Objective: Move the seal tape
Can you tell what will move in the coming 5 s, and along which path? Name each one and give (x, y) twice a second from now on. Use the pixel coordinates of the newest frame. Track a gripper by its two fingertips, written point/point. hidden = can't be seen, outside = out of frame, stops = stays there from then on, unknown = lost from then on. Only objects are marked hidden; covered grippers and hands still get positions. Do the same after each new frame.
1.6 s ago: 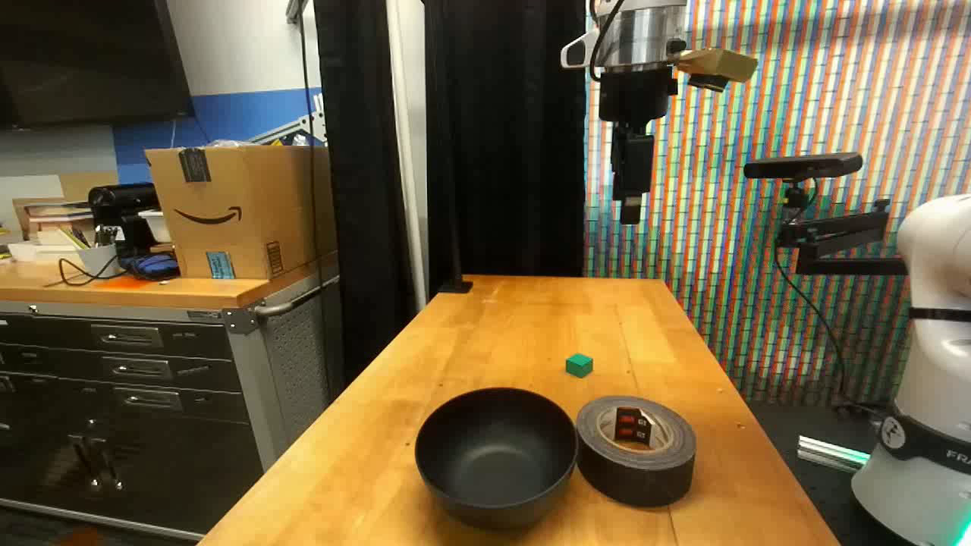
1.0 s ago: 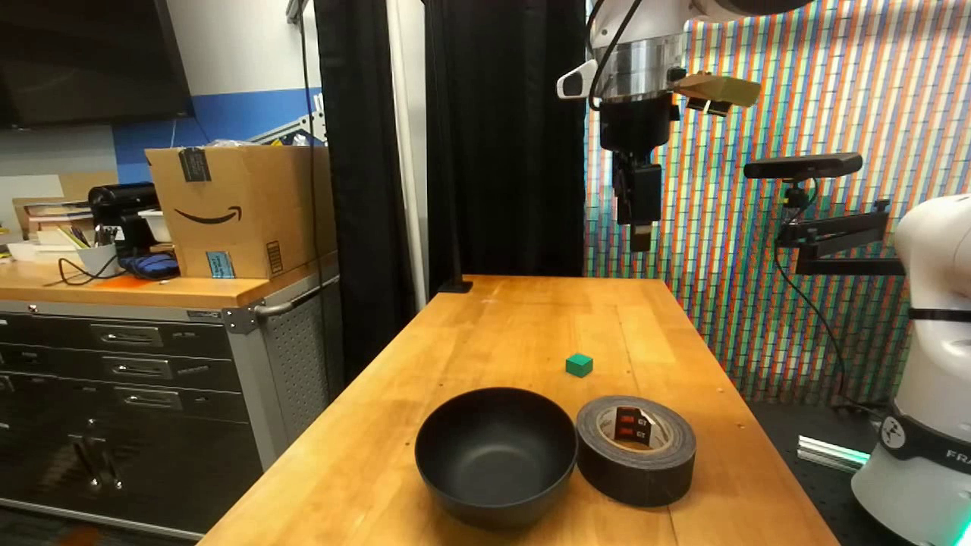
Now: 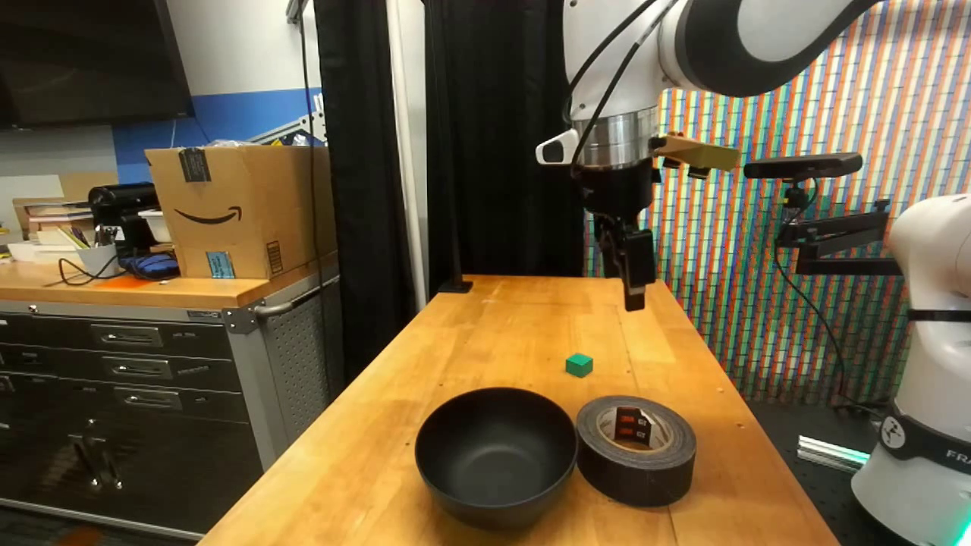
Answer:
dark gray tape roll: (636, 450) (636, 450) (636, 450) (636, 450) (632, 448) (629, 445) (625, 433) (620, 419) (605, 368) (594, 311) (603, 289)
gripper: (611, 276)/(633, 307) (612, 305)/(640, 343) (613, 336)/(642, 376) (598, 362)/(626, 403) (591, 381)/(618, 420) (589, 379)/(612, 411) (600, 392)/(609, 404) (598, 384)/(607, 396) (582, 334)/(591, 344) (575, 282)/(583, 292) (594, 266)/(599, 274)

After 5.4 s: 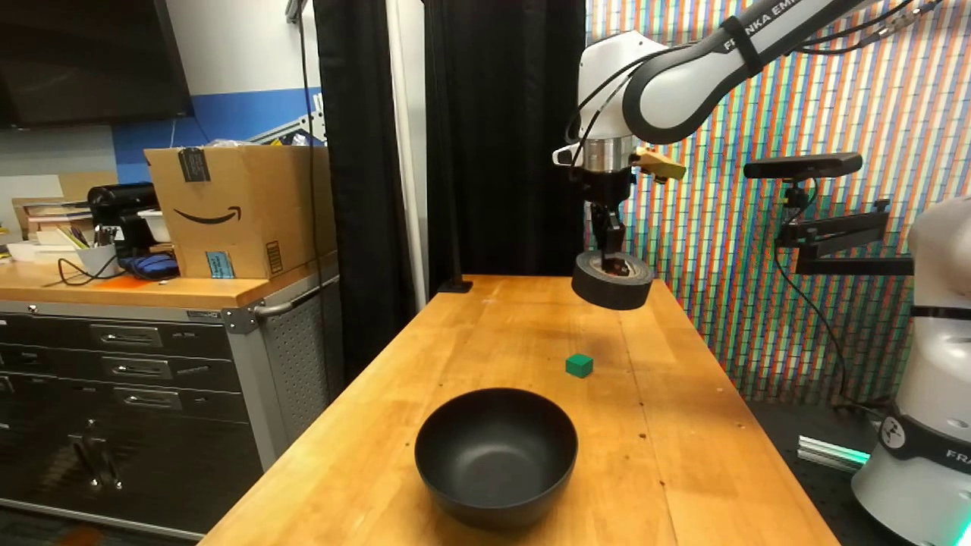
dark gray tape roll: (611, 279) (603, 289) (592, 297) (591, 302) (587, 307) (583, 315) (581, 320) stops
gripper: (603, 261)/(607, 268) (593, 269)/(598, 276) (583, 277)/(587, 284) (585, 285)/(588, 291) (580, 289)/(584, 295) (576, 297)/(579, 303) (575, 301)/(578, 307) stops

